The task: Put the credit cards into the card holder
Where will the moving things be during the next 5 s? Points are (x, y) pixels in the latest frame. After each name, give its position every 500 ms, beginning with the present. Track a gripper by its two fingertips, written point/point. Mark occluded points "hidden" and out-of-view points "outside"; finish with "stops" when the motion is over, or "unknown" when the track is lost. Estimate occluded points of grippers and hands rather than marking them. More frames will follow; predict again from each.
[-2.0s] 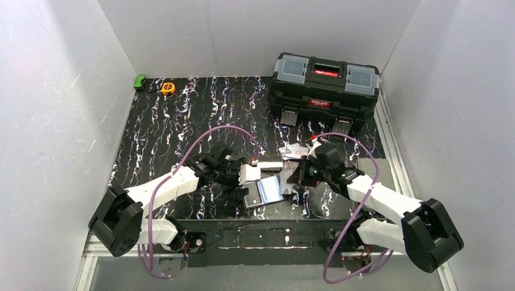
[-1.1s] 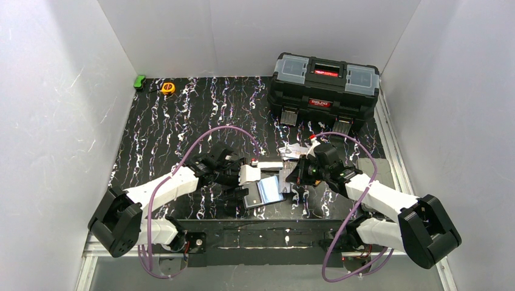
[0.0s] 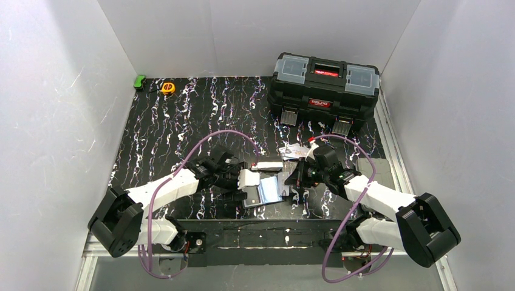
silver credit card: (286, 180) (283, 181) (279, 182) (273, 185) (264, 189) (260, 192) stops
right gripper: (285, 182)/(286, 184) (281, 182)/(282, 184) (276, 183)/(277, 185) (271, 184)/(272, 187) (264, 184)/(265, 187) (259, 185)/(260, 188) (257, 187)/(260, 189) (263, 183)/(266, 186) (266, 181)/(268, 184) (264, 182)/(267, 185) (262, 185)/(265, 187)

